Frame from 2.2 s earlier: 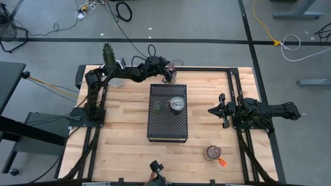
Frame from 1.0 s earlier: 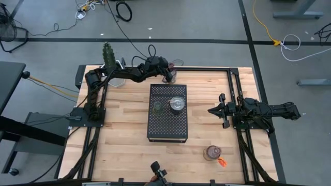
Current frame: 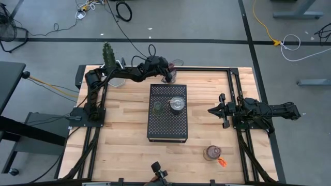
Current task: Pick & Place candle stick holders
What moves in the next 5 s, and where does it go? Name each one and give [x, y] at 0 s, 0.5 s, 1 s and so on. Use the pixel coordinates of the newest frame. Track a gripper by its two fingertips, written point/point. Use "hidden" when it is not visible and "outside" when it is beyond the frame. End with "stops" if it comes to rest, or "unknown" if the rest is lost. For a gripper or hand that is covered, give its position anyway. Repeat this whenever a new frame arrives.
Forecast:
pink glass candlestick holder: [171, 69] [171, 66] [172, 63] [173, 68] [173, 73] [169, 79] [159, 84] [155, 87] [156, 89] [156, 91] [157, 92]
robot's left gripper: [173, 66]/[175, 69] [176, 61]/[178, 65] [174, 59]/[176, 62] [173, 57]/[175, 61] [177, 70]/[178, 74] [176, 74]/[177, 78] [161, 81]/[162, 86] [159, 81]/[160, 86] [159, 86]/[160, 91] [161, 86]/[161, 91] [162, 88]/[162, 93]

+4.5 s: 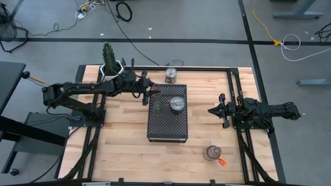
robot's left gripper: [161, 86]/[161, 91] [162, 88]/[162, 93] [162, 89]/[162, 93] [162, 88]/[162, 94] [161, 85]/[162, 94] [161, 85]/[163, 93] [161, 84]/[163, 95] [162, 83]/[163, 94] [164, 80]/[166, 91] [166, 74]/[167, 85] [162, 67]/[166, 78]

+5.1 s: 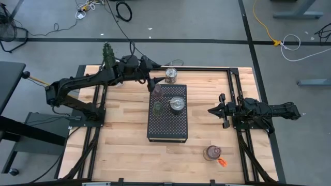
robot's left gripper: [161, 66]/[165, 78] [156, 67]/[159, 79] [152, 69]/[156, 79] [145, 75]/[149, 85] [146, 81]/[149, 91] [147, 83]/[149, 94] [146, 89]/[147, 100] [144, 95]/[145, 106] [140, 95]/[141, 106] [140, 100]/[140, 111] [140, 100]/[140, 111]

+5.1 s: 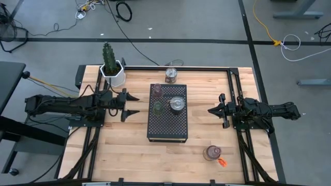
robot's left gripper: [140, 100]/[140, 111] [140, 103]/[139, 115] [138, 102]/[137, 113] [135, 103]/[135, 115] [133, 106]/[132, 117] [131, 107]/[130, 116] [130, 110]/[130, 114] [130, 112]/[130, 113] stops

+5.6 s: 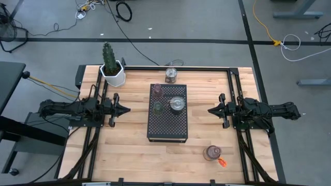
robot's right gripper: [208, 111]/[208, 110] [208, 111]/[208, 110] [208, 111]/[208, 110] [210, 109]/[210, 108] [224, 99]/[224, 99] [244, 86]/[244, 86] [262, 76]/[262, 76] [283, 67]/[283, 67] [303, 53]/[303, 53] outside [322, 27]/[322, 27]

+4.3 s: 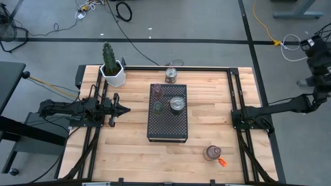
robot's right gripper: [322, 39]/[322, 39] outside [305, 31]/[305, 31] [278, 45]/[278, 45] [265, 63]/[265, 63] [263, 68]/[263, 68] [263, 69]/[263, 69] [265, 73]/[265, 73] [275, 90]/[275, 90] [278, 97]/[278, 97] [263, 109]/[263, 109]

